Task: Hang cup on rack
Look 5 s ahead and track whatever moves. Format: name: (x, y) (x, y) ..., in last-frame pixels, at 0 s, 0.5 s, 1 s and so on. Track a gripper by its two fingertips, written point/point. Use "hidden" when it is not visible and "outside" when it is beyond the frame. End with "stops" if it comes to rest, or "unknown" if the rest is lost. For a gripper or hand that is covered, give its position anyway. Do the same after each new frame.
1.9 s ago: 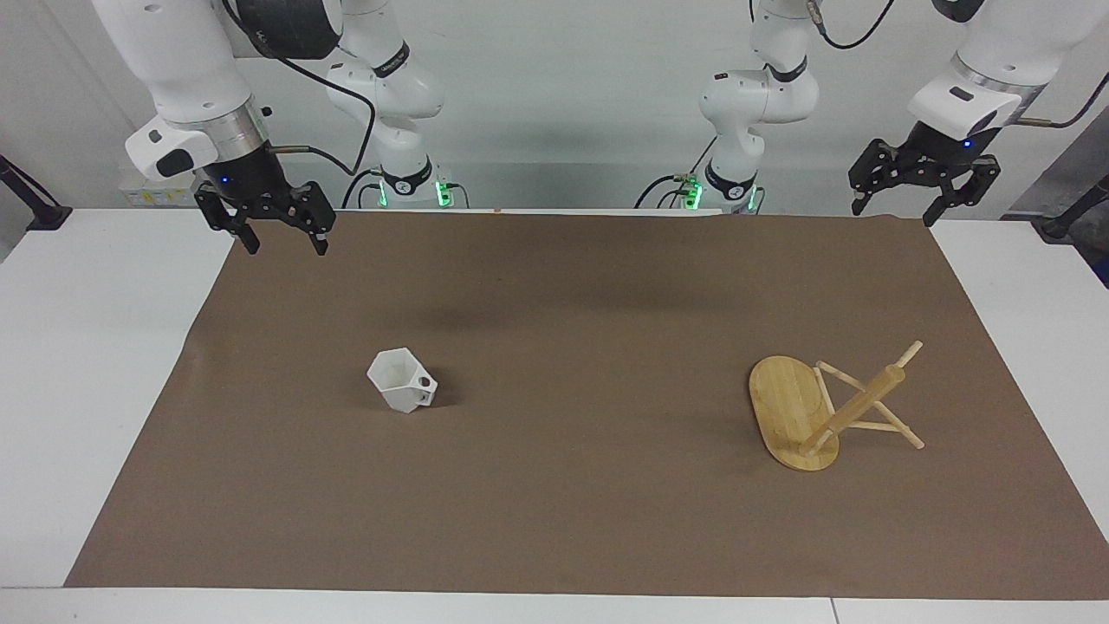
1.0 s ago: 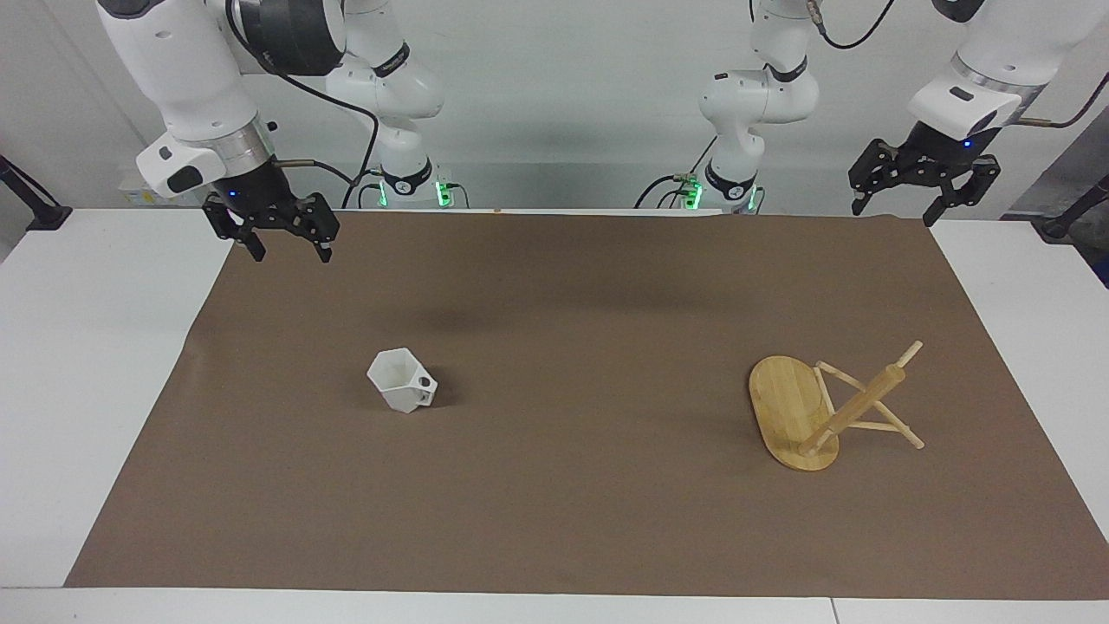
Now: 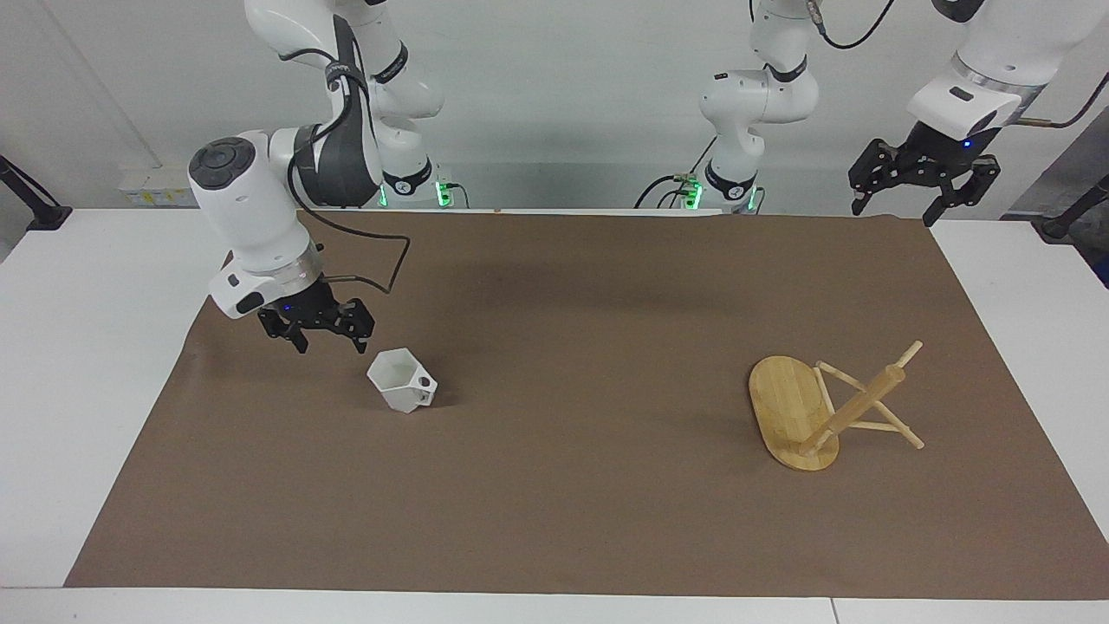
white faceted cup: (402, 380) (402, 380) (402, 380) (402, 380) (402, 380) (402, 379) (404, 377) (412, 377) (453, 352) (527, 311) (609, 265)
robot's left gripper: (859, 210)/(926, 219) (859, 210)/(926, 219) (859, 210)/(926, 219) (859, 210)/(926, 219) (859, 210)/(926, 219) (859, 210)/(926, 219) (859, 210)/(926, 219) (858, 208)/(925, 217) (861, 207)/(925, 214) (848, 212)/(905, 213) (826, 230)/(857, 217)
robot's right gripper: (306, 350)/(361, 350) (335, 355)/(386, 356) (338, 359)/(386, 365) (343, 364)/(389, 372) (353, 368)/(387, 375) (369, 371)/(385, 374) (384, 372)/(385, 373) (383, 373)/(384, 373) (422, 352)/(423, 351) (501, 317)/(503, 316) (578, 276)/(579, 275)

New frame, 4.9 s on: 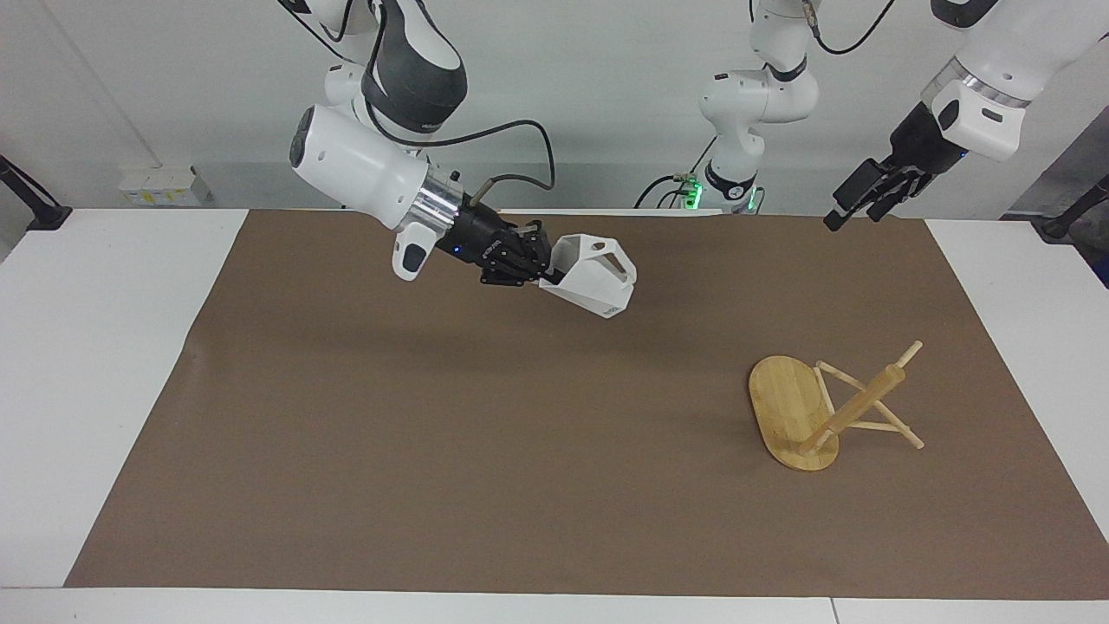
white faceted cup: (589, 274) (669, 237) (708, 215) (730, 202) (731, 200) (732, 199) (733, 199) (733, 198) (734, 195) (735, 193) (737, 210)
robot's left gripper: (832, 226)/(871, 216) (806, 247)/(817, 220) (790, 257)/(778, 218) (789, 264)/(768, 218) (785, 264)/(764, 216) (764, 250)/(748, 201) (757, 246)/(741, 196) (755, 244)/(740, 194) (754, 242)/(741, 206) (753, 238)/(741, 203) (762, 245)/(745, 210)
robot's right gripper: (563, 283)/(565, 282) (640, 251)/(642, 249) (687, 226)/(688, 224) (698, 219)/(700, 217) (700, 216)/(702, 214) (700, 216)/(702, 214) (700, 216)/(702, 214) (700, 216)/(702, 214) (701, 214)/(703, 212) (694, 221)/(707, 207) (675, 235)/(714, 194)

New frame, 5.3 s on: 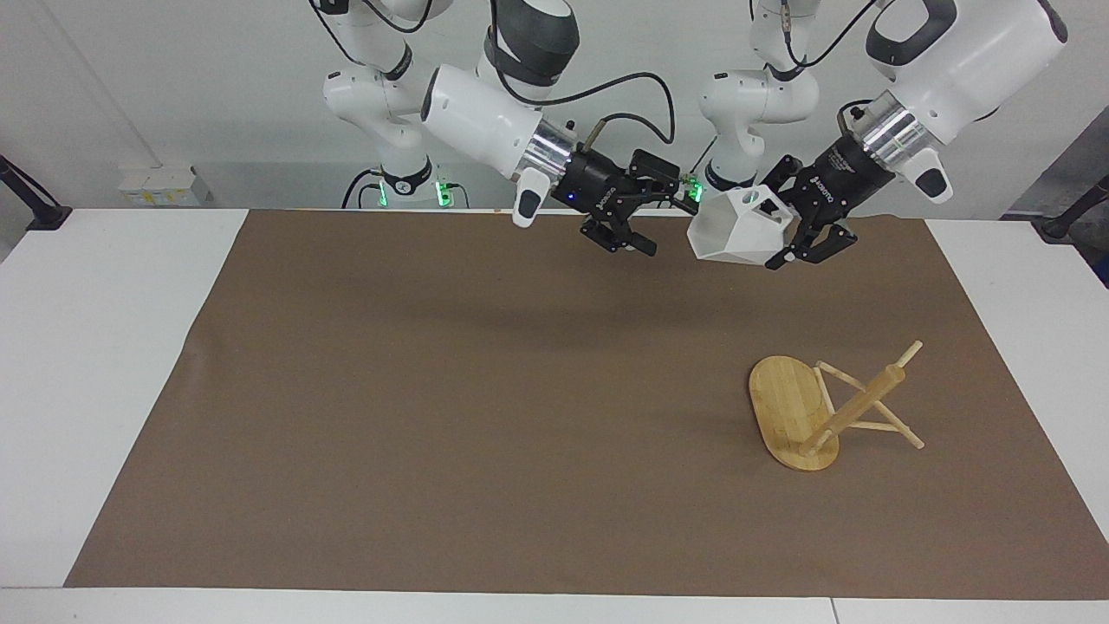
white faceted cup: (740, 225) (781, 281) (777, 325) (780, 358) (785, 383) (801, 388) (812, 391) (823, 392) (830, 399) stops
robot's left gripper: (770, 264)/(748, 230) (811, 304)/(779, 272) (806, 331)/(771, 304) (786, 366)/(749, 344) (796, 379)/(758, 362) (803, 382)/(766, 368) (811, 383)/(774, 370) (818, 383)/(783, 372) (830, 381)/(794, 370) (850, 355)/(797, 331) (831, 326)/(792, 287)
robot's right gripper: (657, 249)/(696, 211) (598, 283)/(641, 249) (508, 311)/(559, 289) (437, 312)/(492, 303) (390, 316)/(447, 313) (369, 291)/(428, 292) (348, 268)/(408, 272) (336, 264)/(396, 270) (318, 265)/(375, 273) stops

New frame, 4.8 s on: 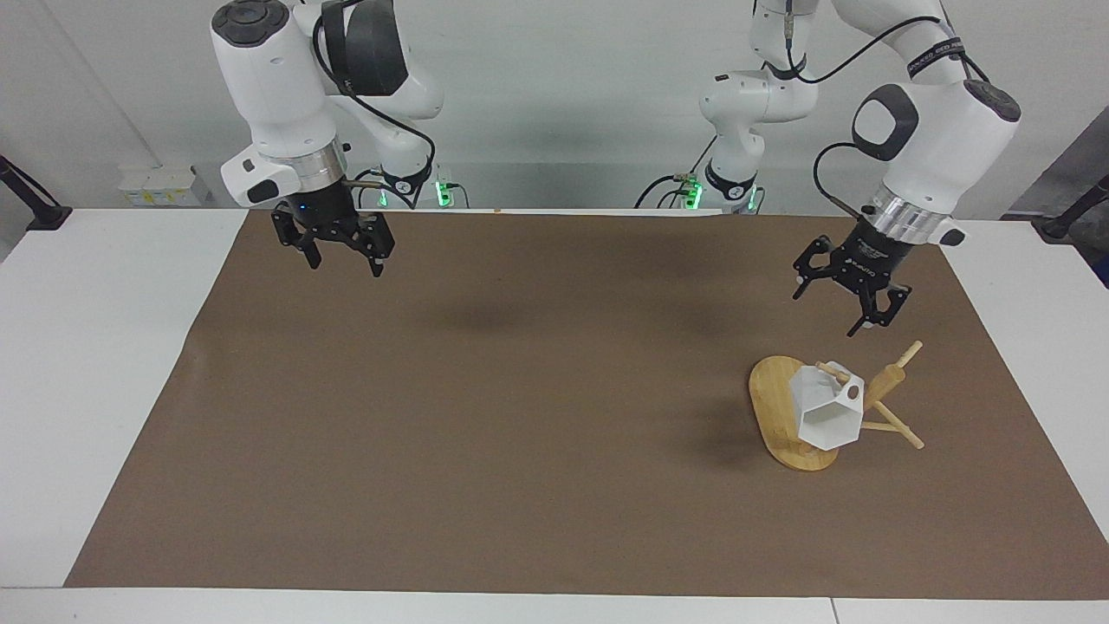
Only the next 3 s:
robot's left gripper: (851, 334)/(800, 301) (799, 309)/(789, 270) (807, 287)/(836, 264) (833, 262)/(890, 256) (849, 237)/(914, 239) (855, 211)/(924, 216) (855, 210)/(923, 216)

